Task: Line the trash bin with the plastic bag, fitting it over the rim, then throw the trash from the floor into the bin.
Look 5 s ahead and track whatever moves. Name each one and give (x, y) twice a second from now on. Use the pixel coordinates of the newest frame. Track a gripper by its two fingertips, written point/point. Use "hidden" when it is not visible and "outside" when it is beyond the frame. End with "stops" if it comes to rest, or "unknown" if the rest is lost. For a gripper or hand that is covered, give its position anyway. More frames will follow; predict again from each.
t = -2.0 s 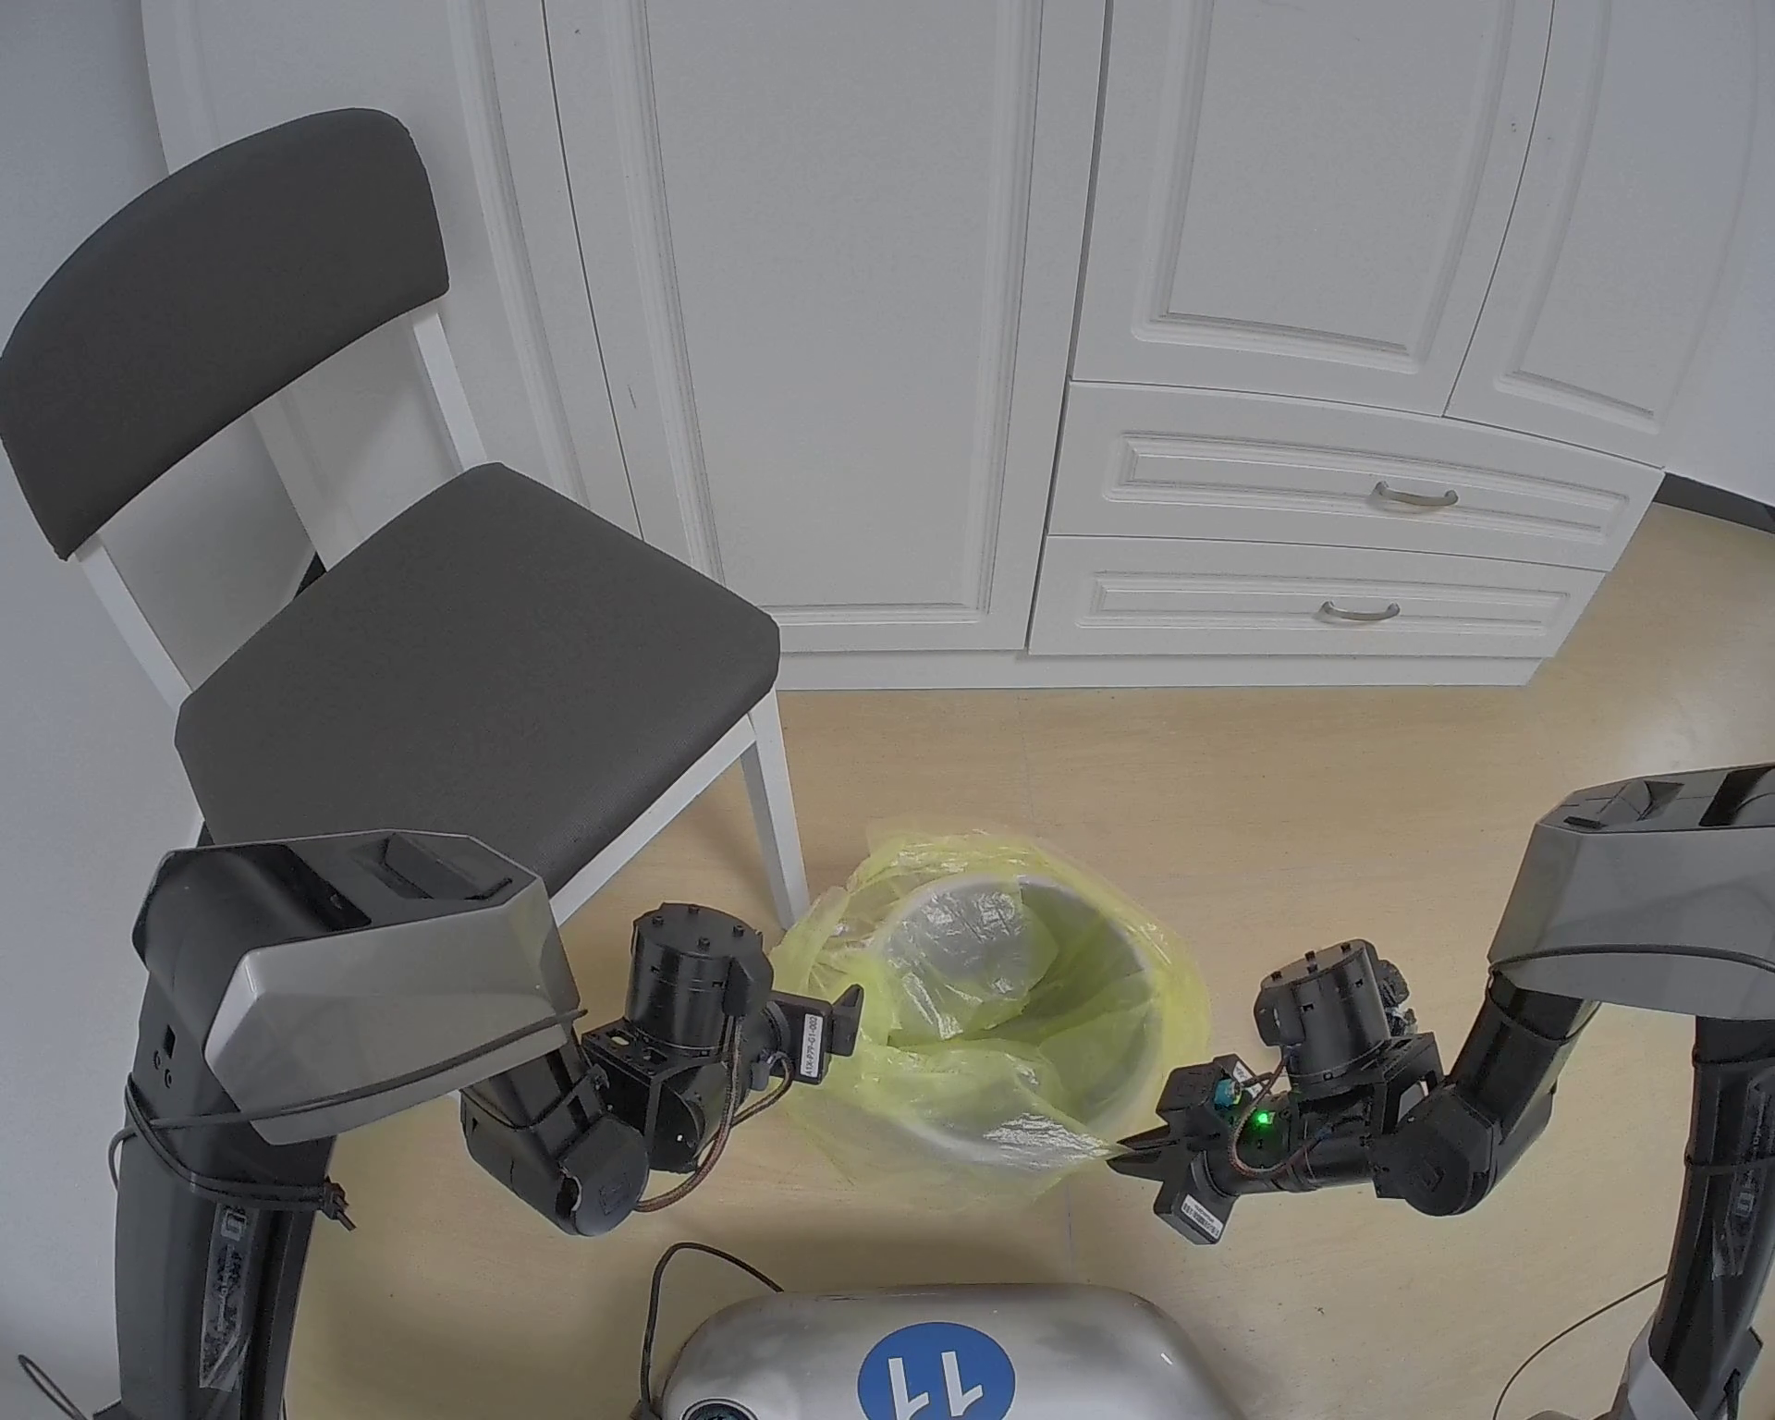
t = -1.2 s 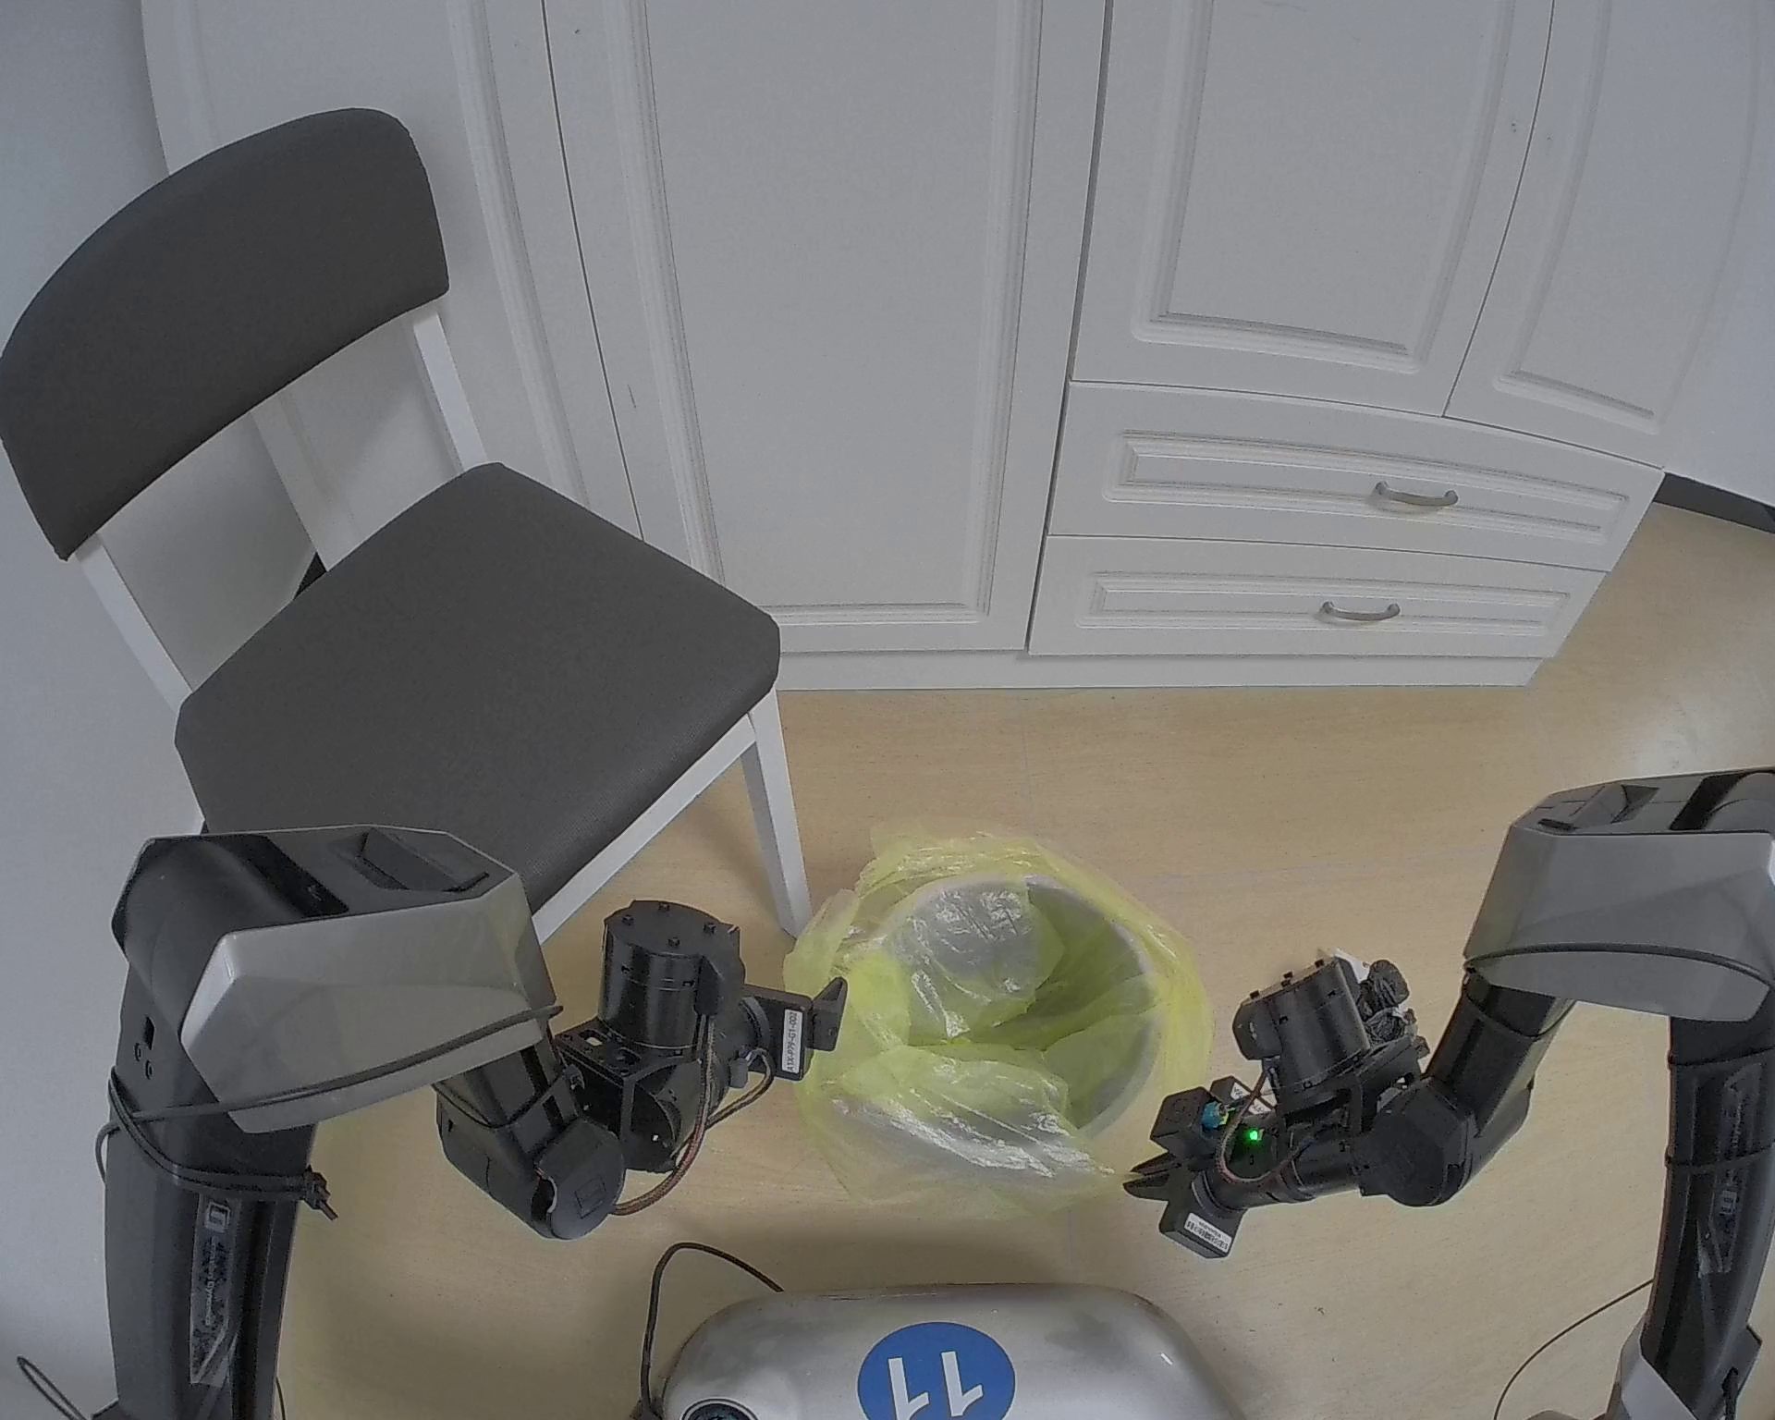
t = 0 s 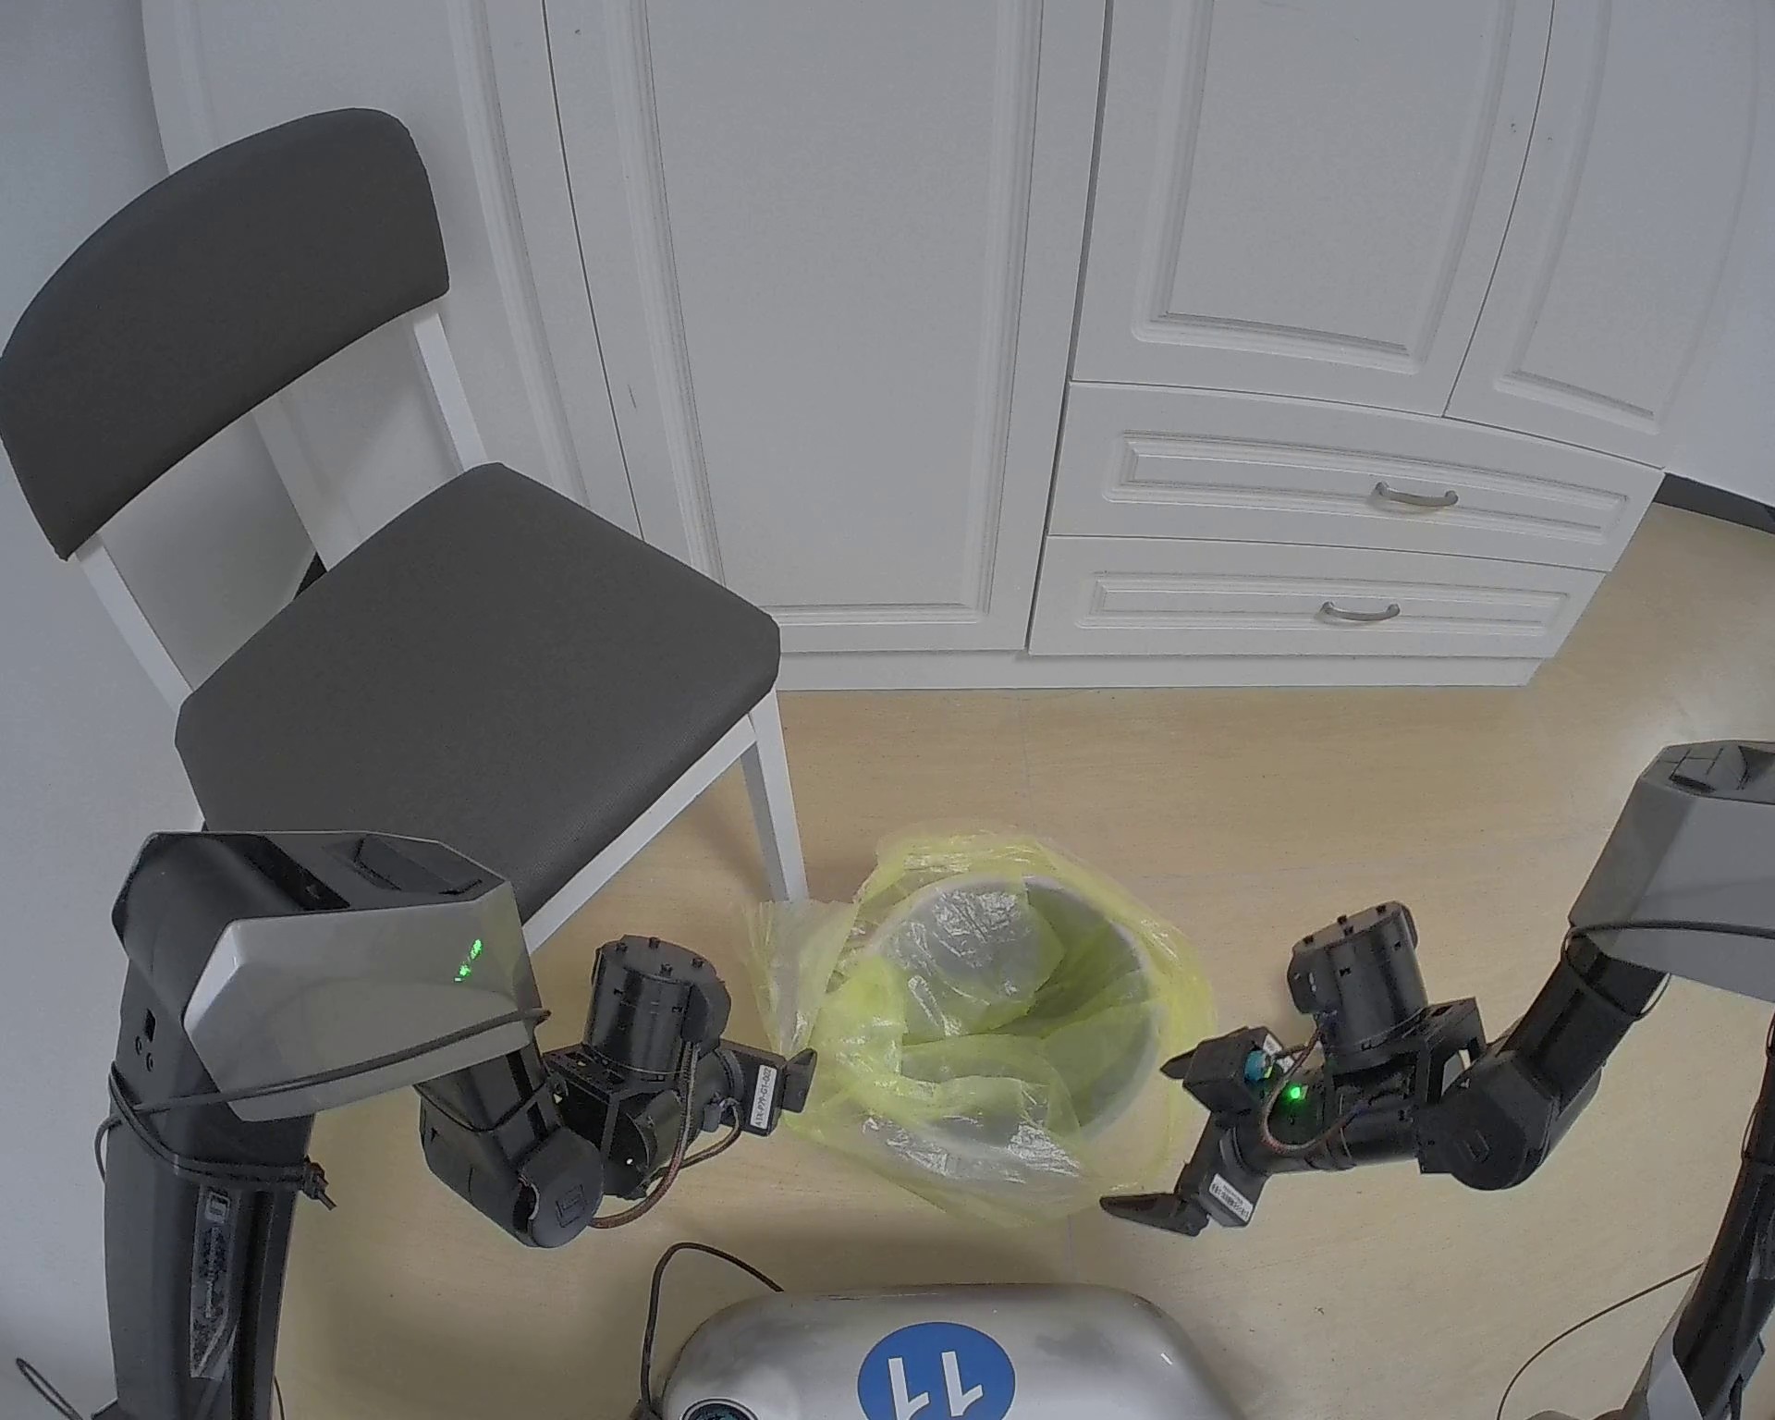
robot's left gripper: (681, 1025)/(807, 1061) (687, 1053)/(808, 1085) (676, 1035)/(790, 1063) (674, 997)/(781, 1026) (658, 975)/(767, 1004) (650, 985)/(760, 1014) (639, 995)/(758, 1032) (667, 1002)/(794, 1050) (810, 975)/(944, 1035) (875, 963)/(997, 1023) (840, 1044)/(956, 1108)
robot's right gripper: (1110, 1203)/(1168, 1076) (1155, 1101)/(1225, 1004) (1169, 1116)/(1242, 1034) (1159, 1092)/(1238, 1019) (1164, 1102)/(1243, 1029) (1163, 1125)/(1240, 1046) (1174, 1116)/(1252, 1032) (1129, 1201)/(1196, 1101) (1117, 1223)/(1178, 1113) (1157, 1213)/(1211, 1093) (1167, 1210)/(1220, 1091)

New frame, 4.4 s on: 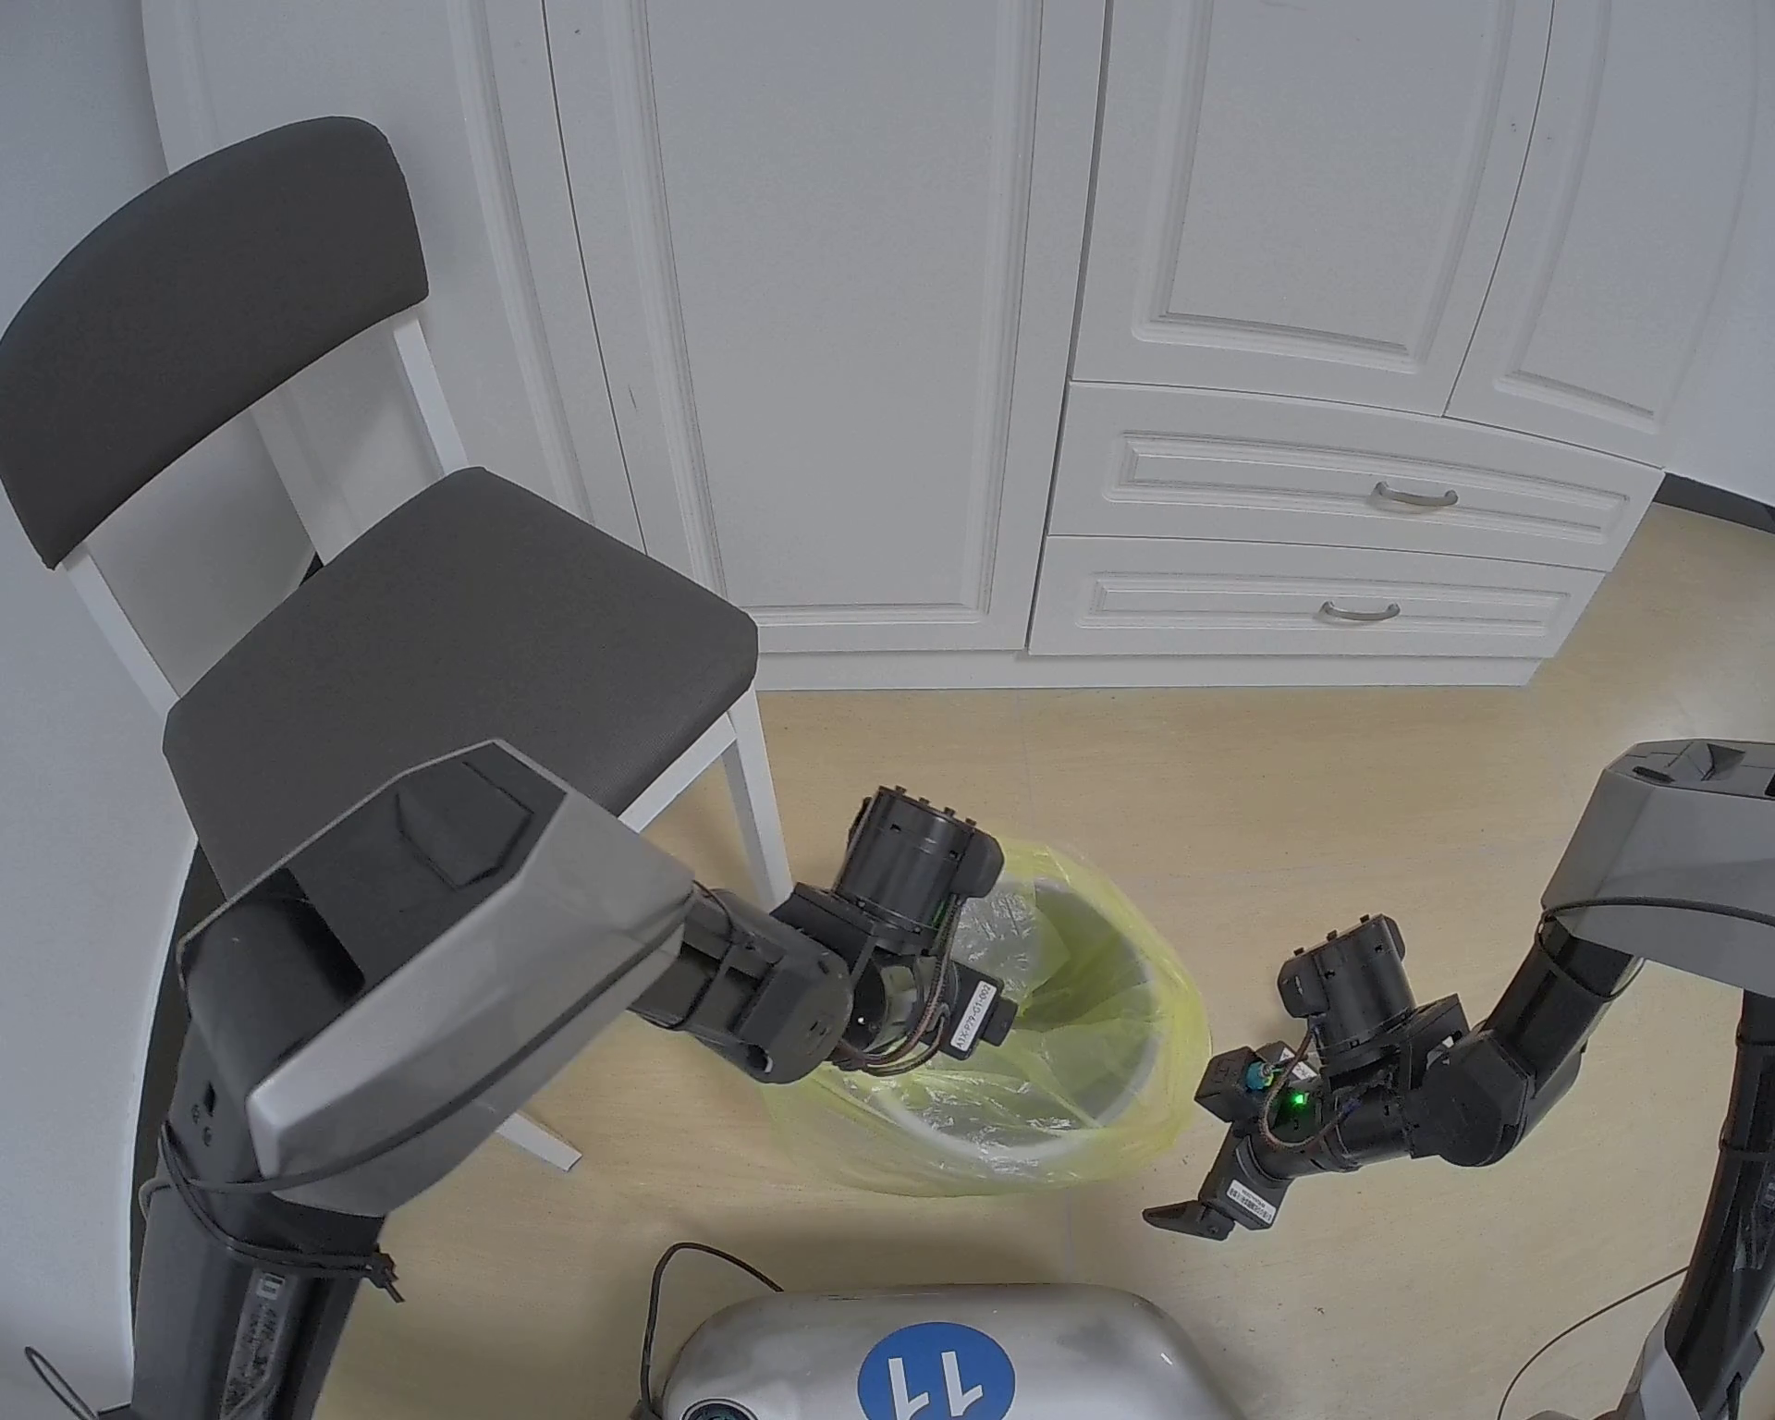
robot's left gripper: (874, 952)/(999, 1010) (850, 1032)/(965, 1095) (798, 1079)/(914, 1144) (794, 1088)/(910, 1153) (778, 1064)/(901, 1128) (748, 1031)/(878, 1095) (739, 999)/(874, 1058) (732, 983)/(869, 1041) (749, 966)/(884, 1018) (752, 959)/(878, 1001) (720, 1029)/(841, 1070)
robot's right gripper: (1153, 1213)/(1208, 1094) (1165, 1212)/(1219, 1092) (1184, 1168)/(1243, 1053) (1183, 1082)/(1258, 991) (1163, 1046)/(1241, 968) (1158, 970)/(1235, 907) (1146, 959)/(1220, 906) (1153, 958)/(1230, 916) (1226, 903)/(1249, 884) (1066, 916)/(1070, 912) (1017, 1064)/(1022, 1061)

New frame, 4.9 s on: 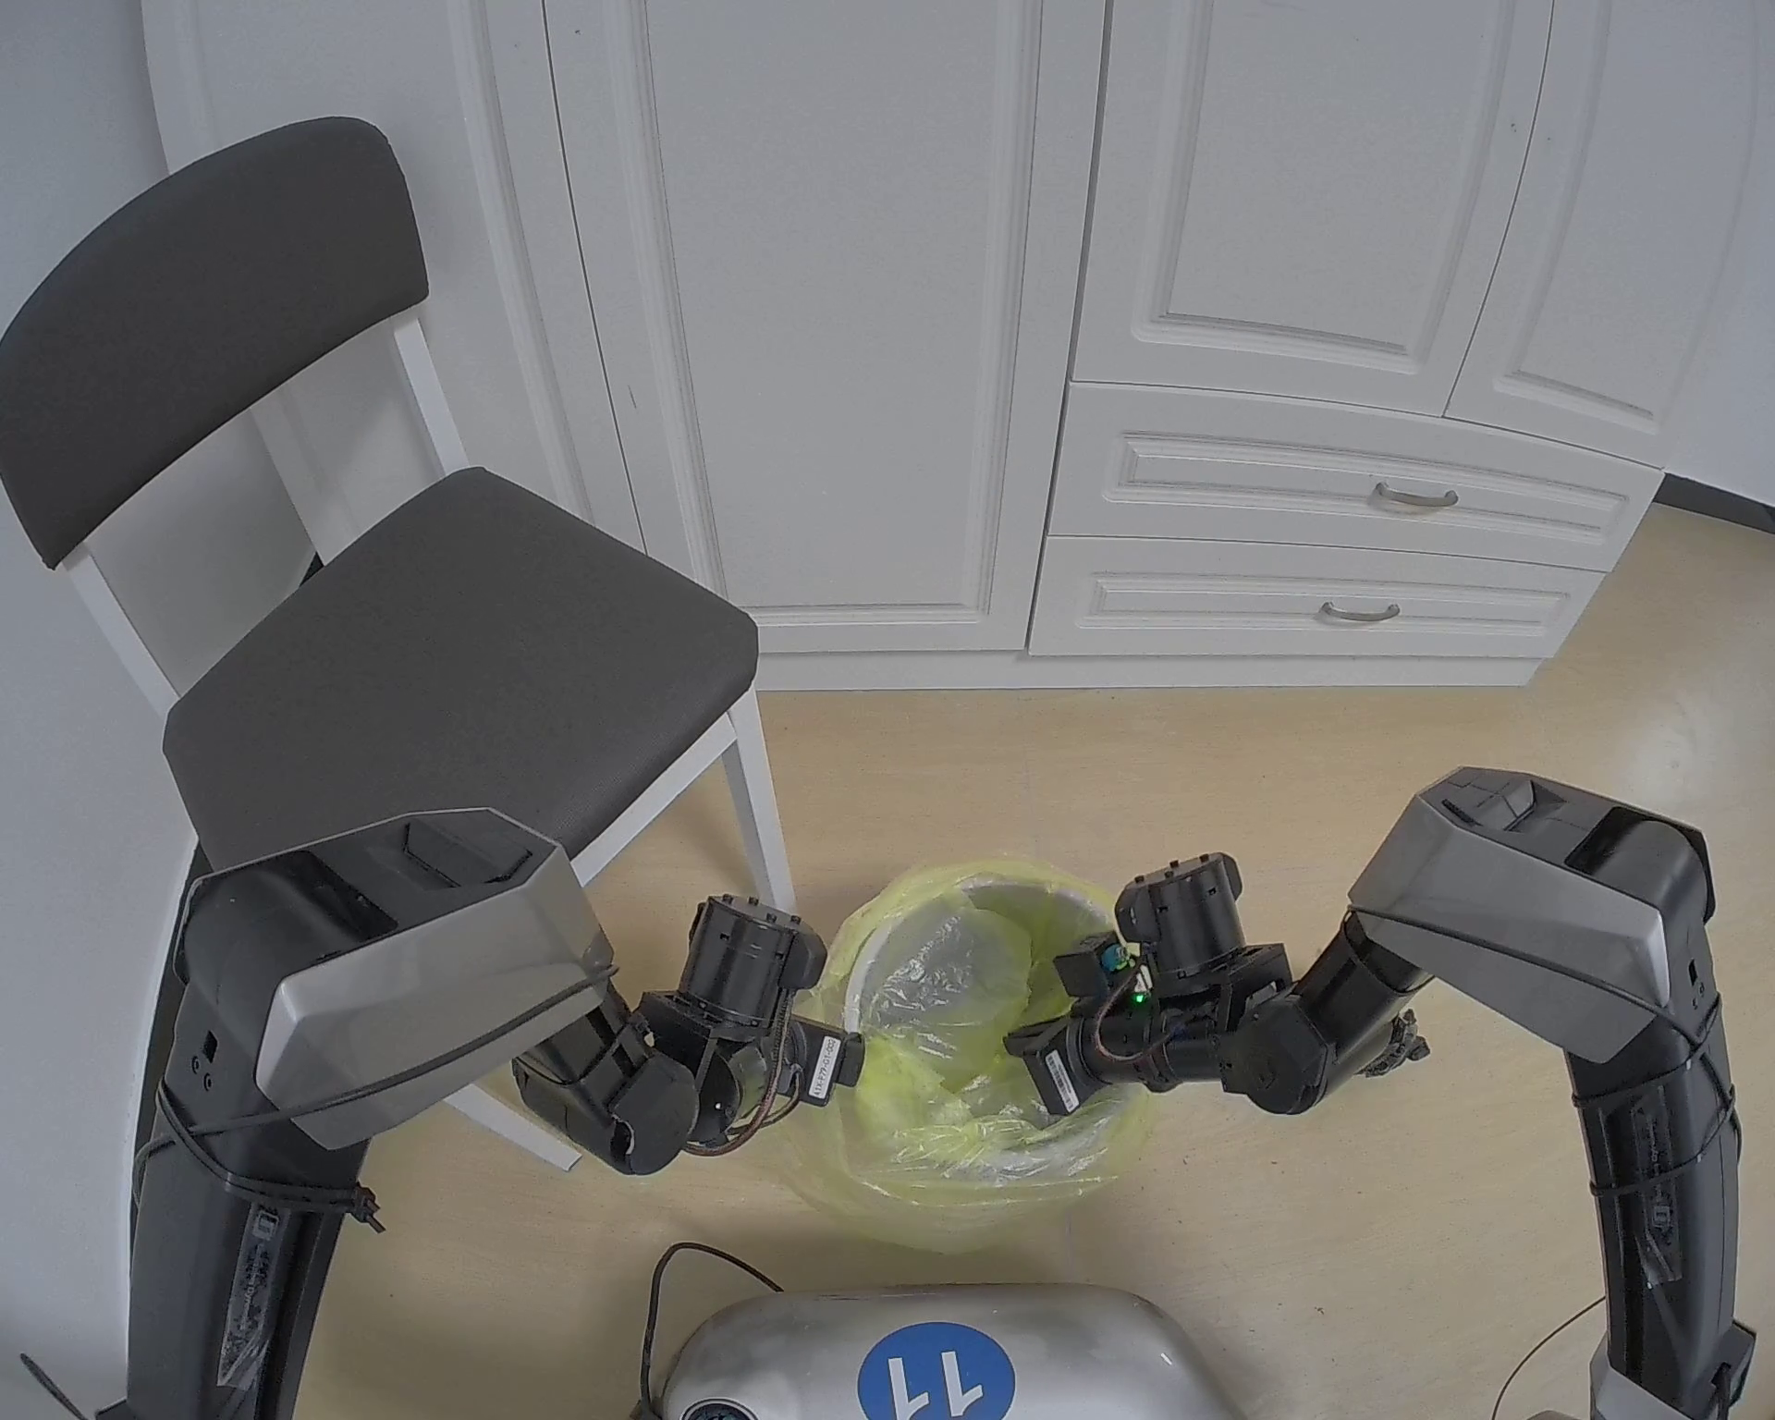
robot's left gripper: (727, 1012)/(849, 1051) (722, 1025)/(843, 1065) (722, 989)/(849, 1028) (769, 904)/(910, 956) (928, 911)/(935, 914) (967, 997)/(974, 1000) (958, 1010)/(964, 1013) (900, 988)/(906, 991) (883, 1007)/(890, 1010) (857, 1018)/(864, 1020) (852, 1000)/(859, 1002)
robot's right gripper: (1011, 1041)/(1016, 1037) (1066, 1132)/(1069, 1127) (1049, 1095)/(1053, 1091) (1051, 1103)/(1055, 1098) (1050, 1122)/(1054, 1117) (1045, 1166)/(1049, 1161) (1063, 1147)/(1067, 1141) (1084, 1119)/(1087, 1114) (1077, 1153)/(1081, 1148) (1064, 1182)/(1067, 1177) (1150, 1038)/(1155, 1032)

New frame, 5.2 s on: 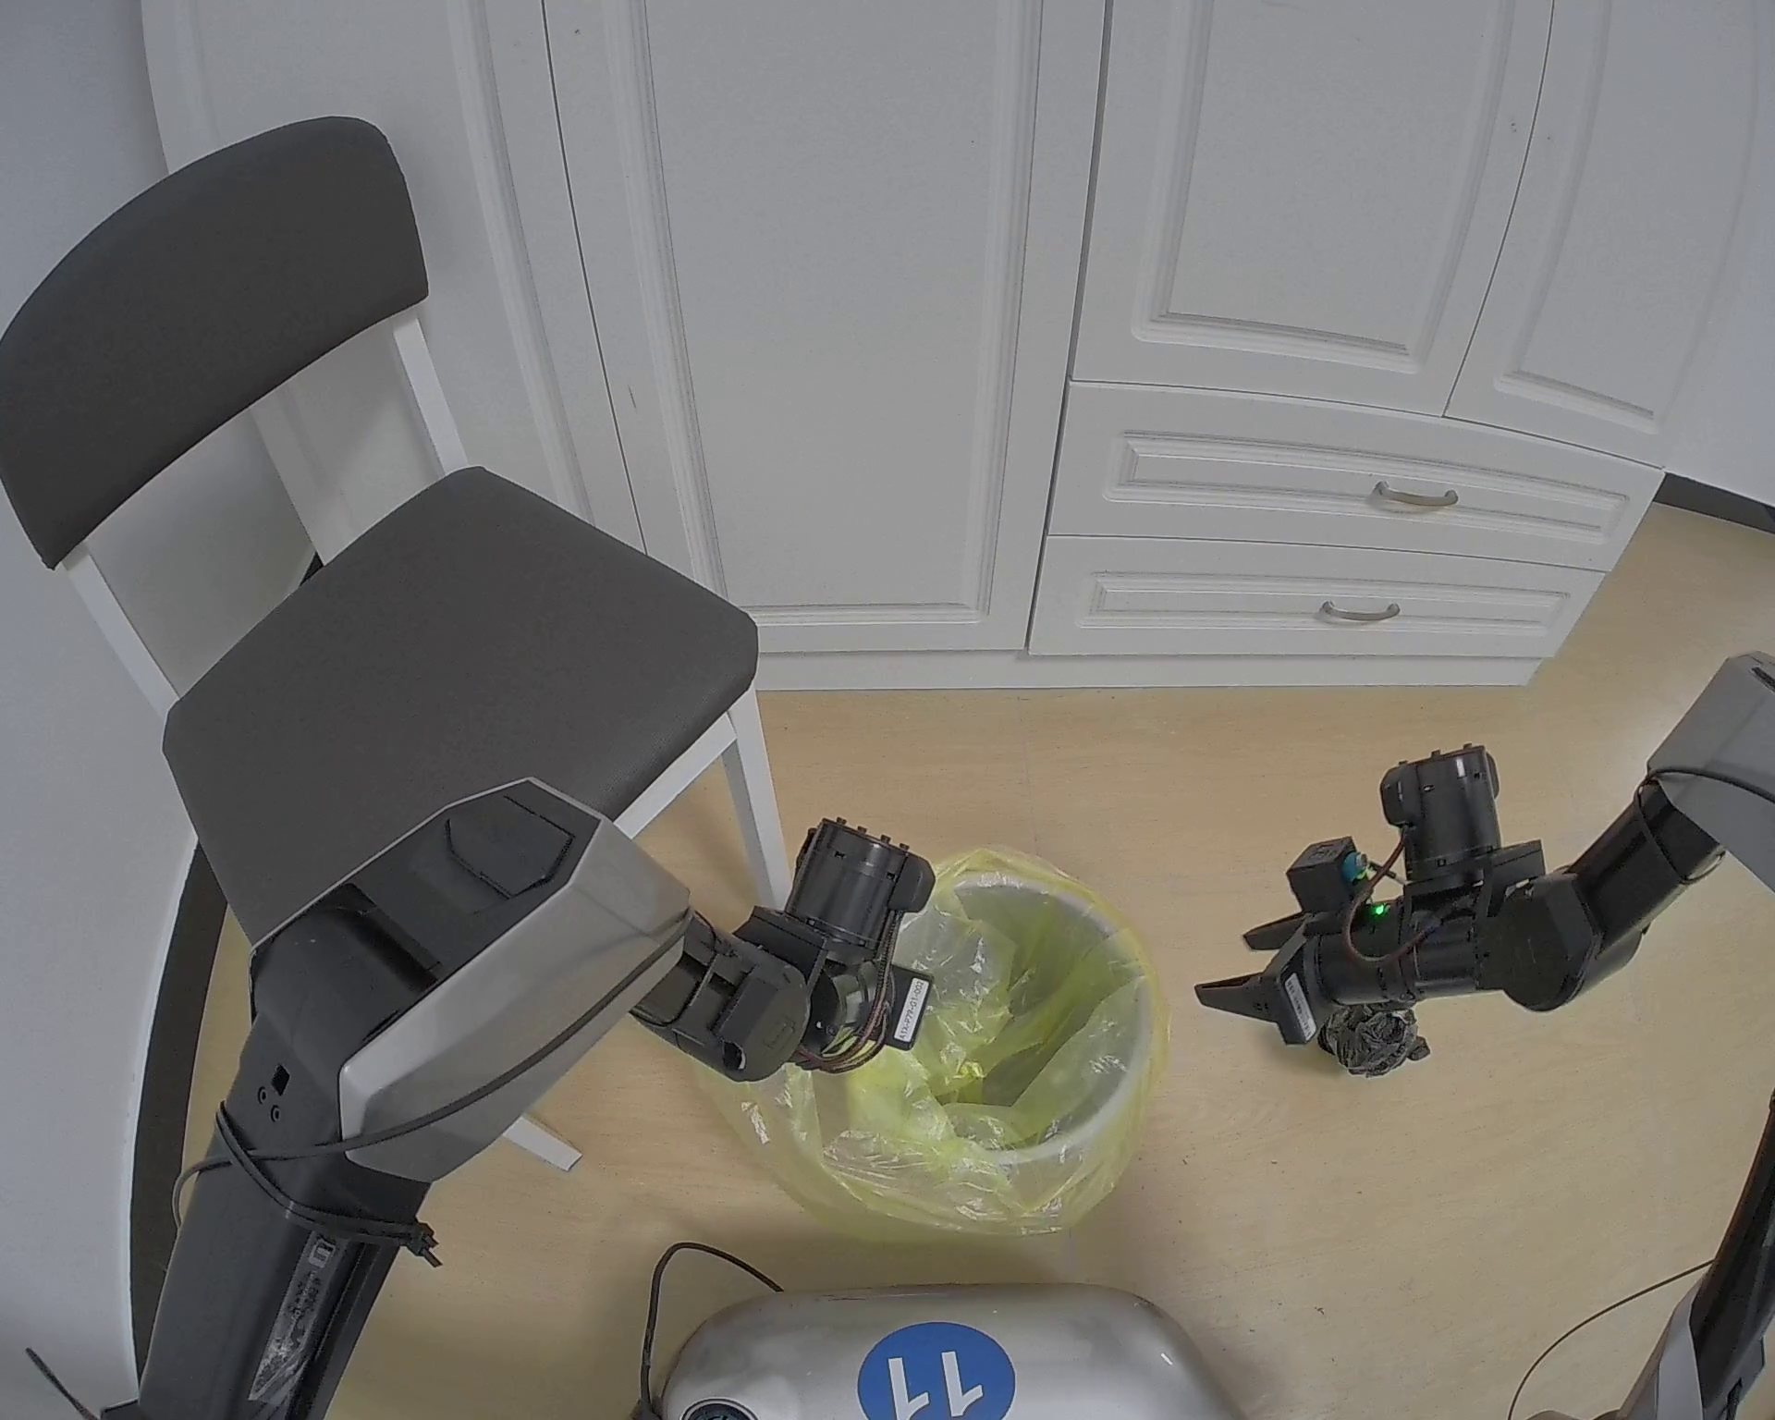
crumpled black and white trash: (1367, 1018) (1367, 1018) (1367, 1018) (1367, 1016) (1338, 998) (1193, 954) (1048, 911) (991, 939) (1008, 997) (1019, 1044) (1000, 1033)
robot's left gripper: (864, 983)/(871, 985) (885, 969)/(892, 972) (899, 971)/(905, 973) (912, 960)/(919, 962) (915, 962)/(922, 964) (907, 960)/(914, 962) (892, 959)/(899, 961) (869, 964)/(876, 966) stops
robot's right gripper: (1204, 992)/(1249, 943) (1295, 968)/(1367, 919) (1354, 975)/(1425, 940) (1353, 1033)/(1413, 1002) (1387, 959)/(1390, 958) (1356, 854)/(1360, 852) (1134, 773)/(1138, 770) (985, 1003)/(989, 999) (1024, 1009)/(1028, 1006) (1047, 1038)/(1051, 1035) (1017, 1007)/(1022, 1005)

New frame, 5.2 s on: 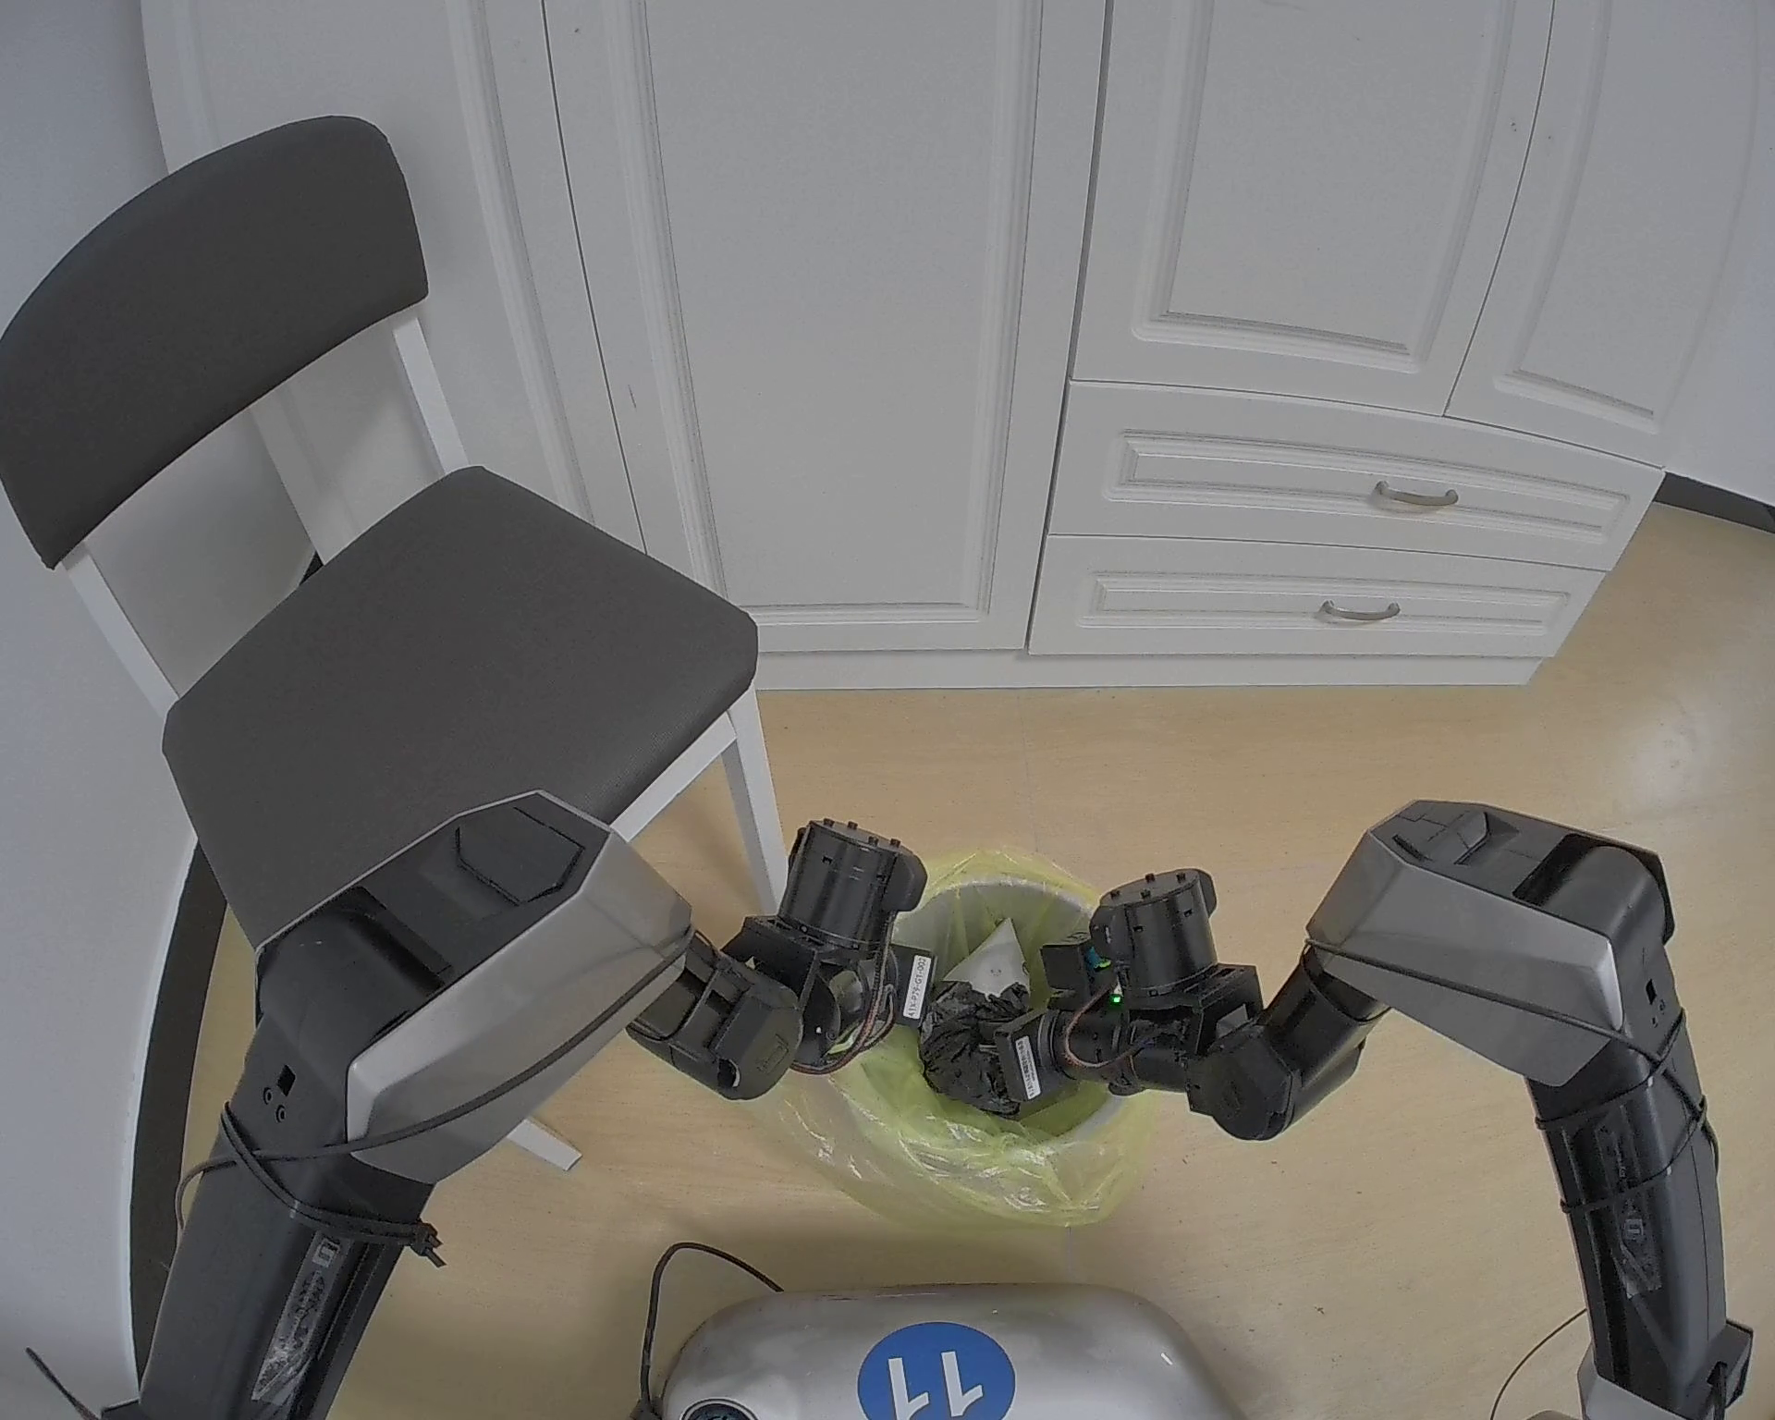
robot's left gripper: (871, 955)/(878, 957) (871, 961)/(877, 963) (837, 933)/(844, 934) (810, 939)/(817, 940) (791, 923)/(798, 923) (792, 880)/(859, 895) (825, 861)/(950, 904) (828, 845)/(945, 887) (788, 840)/(899, 877) (766, 873)/(875, 903) (778, 858)/(890, 884)
robot's right gripper: (986, 1027)/(991, 1024) (946, 1011)/(1046, 968) (982, 947)/(1084, 908) (1046, 898)/(1143, 871) (1048, 871)/(1141, 859) (1057, 861)/(1149, 852) (1057, 866)/(1150, 856) (1066, 861)/(1158, 853) (1077, 858)/(1167, 851) (1086, 859)/(1176, 853) (1143, 936)/(1229, 911)

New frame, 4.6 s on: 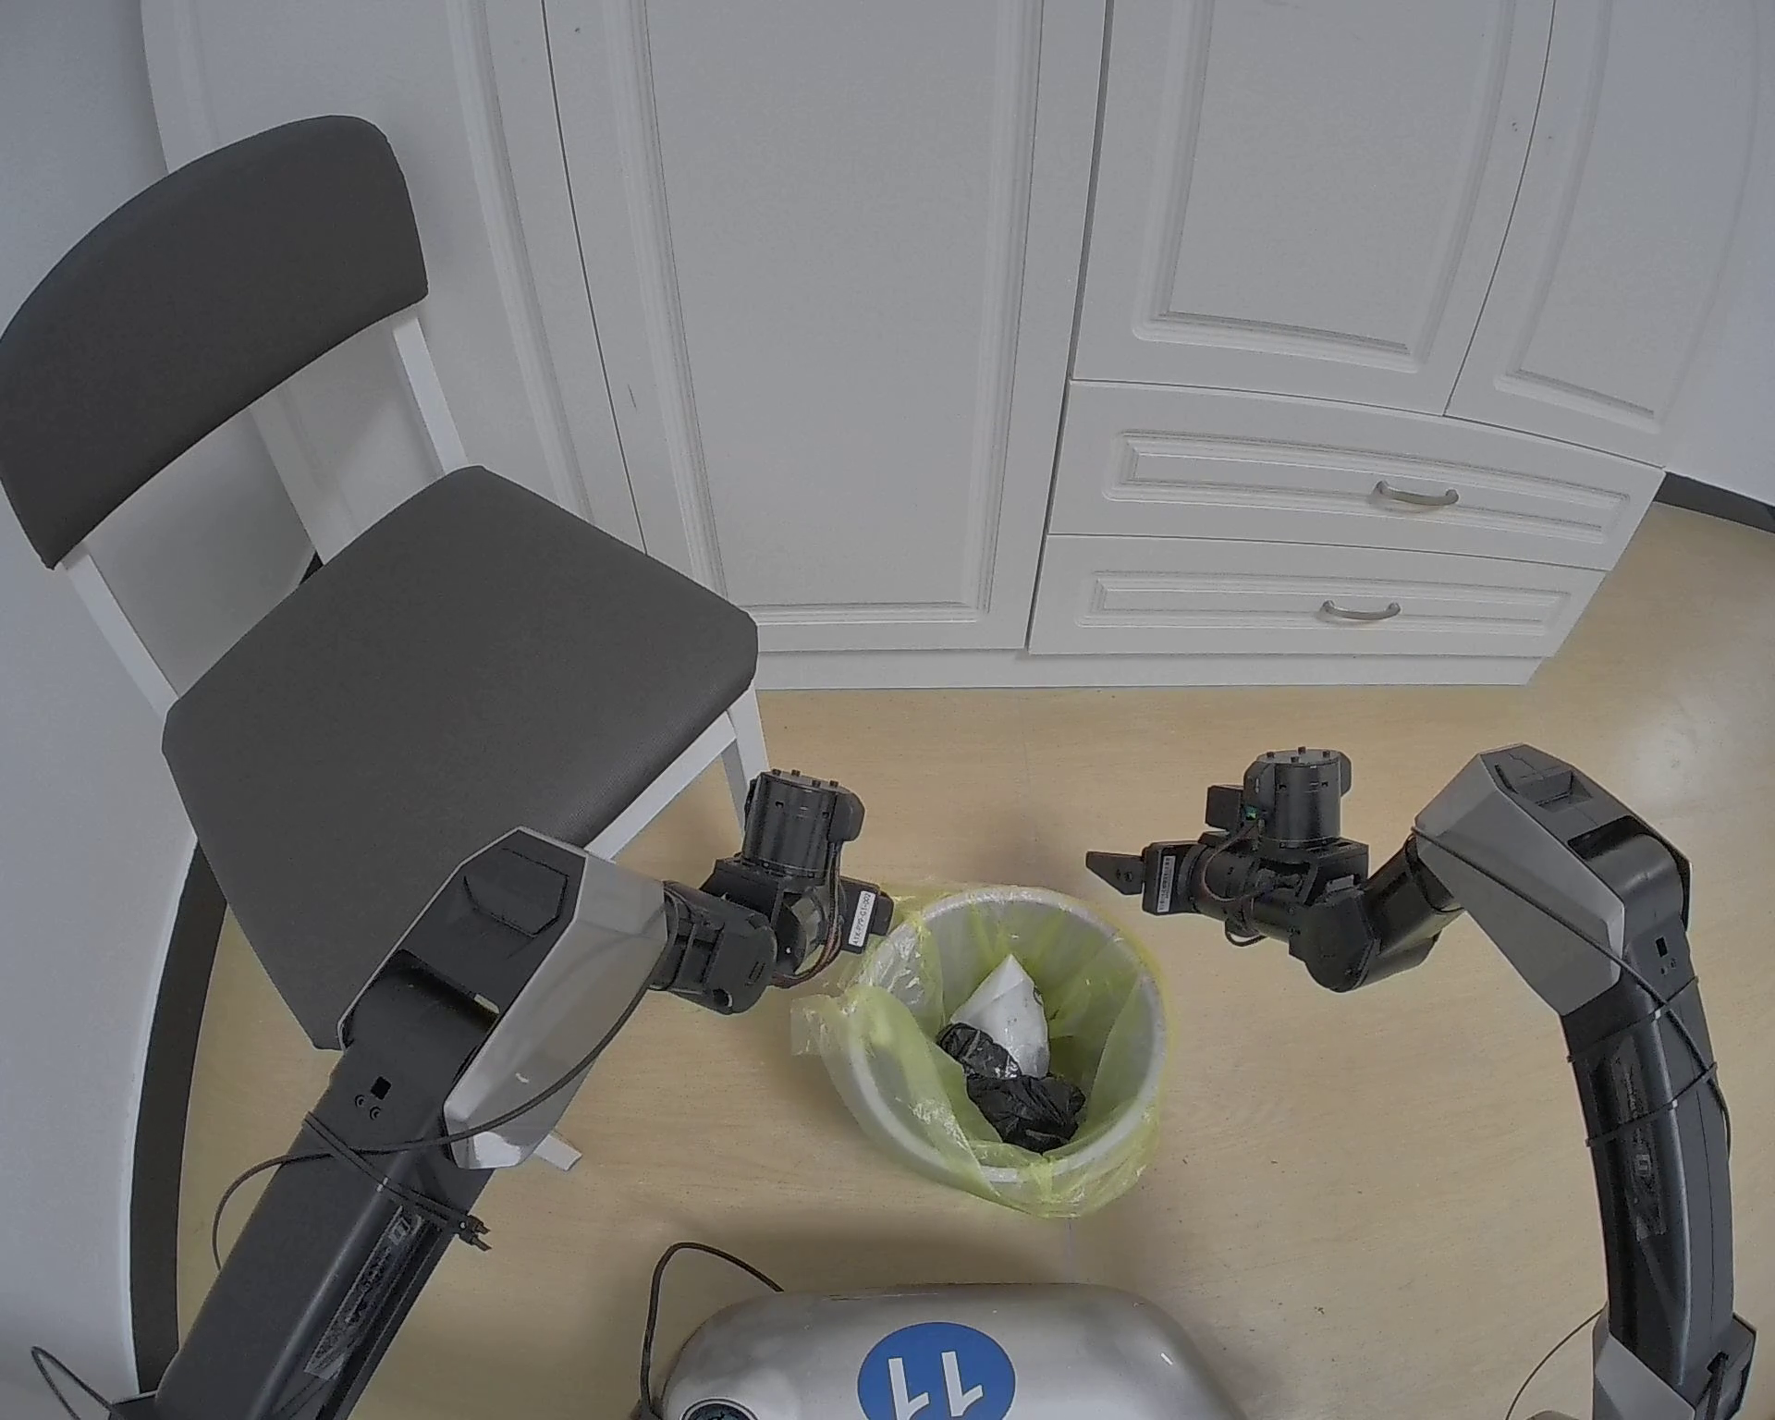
robot's left gripper: (766, 873)/(876, 902) (782, 853)/(896, 879) (792, 840)/(907, 865) (840, 797)/(968, 829) (746, 679)/(915, 710) (276, 498)/(441, 456) outside/(41, 583) outside outside outside outside/(41, 1130)
robot's right gripper: (1094, 859)/(1183, 854) (1146, 941)/(1232, 915) (1149, 954)/(1232, 931) (1191, 907)/(1271, 891) (1316, 792)/(1401, 797) (1523, 686)/(1605, 705) (1728, 637)/outside outside outside outside outside

